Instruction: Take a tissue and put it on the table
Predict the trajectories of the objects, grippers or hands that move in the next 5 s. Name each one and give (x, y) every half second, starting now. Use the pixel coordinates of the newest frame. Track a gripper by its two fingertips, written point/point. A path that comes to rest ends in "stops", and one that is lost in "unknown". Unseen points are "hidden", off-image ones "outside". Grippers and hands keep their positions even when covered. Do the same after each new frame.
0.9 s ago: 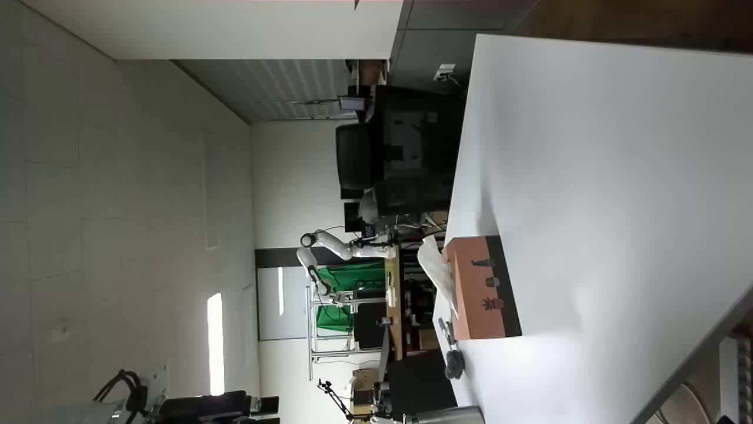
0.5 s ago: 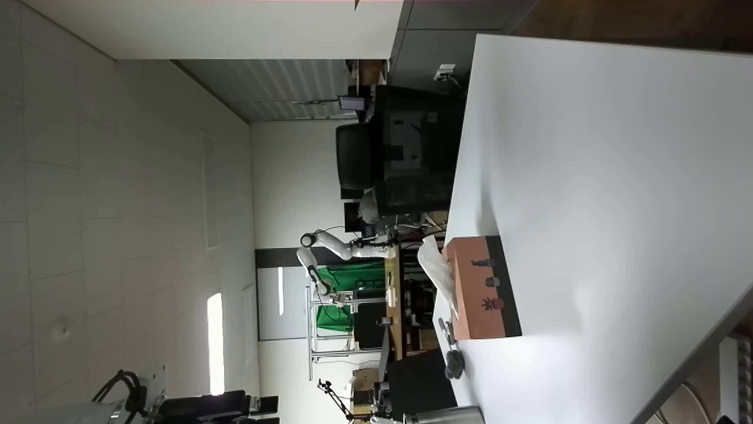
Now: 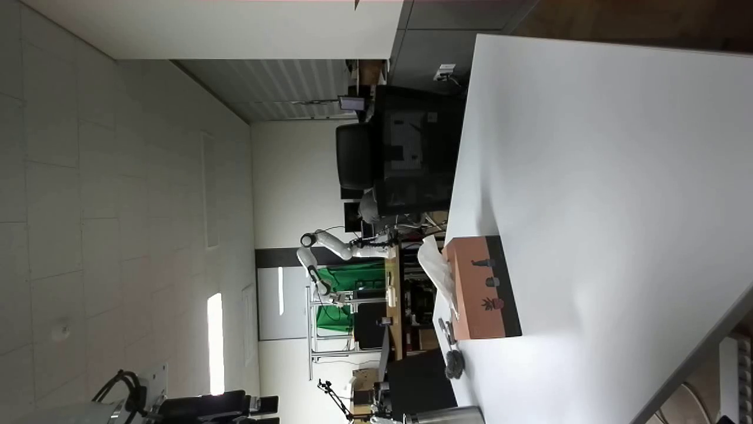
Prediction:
white tissue: (439, 271) (439, 271) (439, 271) (439, 271) (439, 271) (439, 271) (440, 272) (440, 275) (435, 276) (430, 277) (416, 259)
black robot gripper: (279, 404)/(280, 423) (279, 404)/(280, 423) (279, 404)/(280, 423) (286, 374)/(287, 397) (338, 298)/(334, 323) (386, 254)/(384, 277) (434, 253)/(426, 275) (443, 267)/(432, 286) (429, 265)/(421, 277) (414, 263)/(411, 269) (394, 242)/(392, 245)

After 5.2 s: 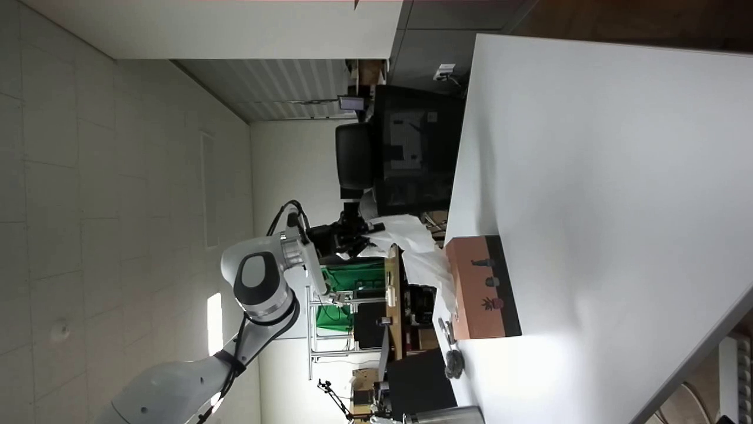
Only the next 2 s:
white tissue: (407, 245) (451, 176) (522, 184) (538, 197) (541, 200)
black robot gripper: (384, 226)/(382, 230) (429, 178)/(428, 181) (495, 189)/(493, 192) (491, 206)/(489, 212) (425, 214)/(423, 233)

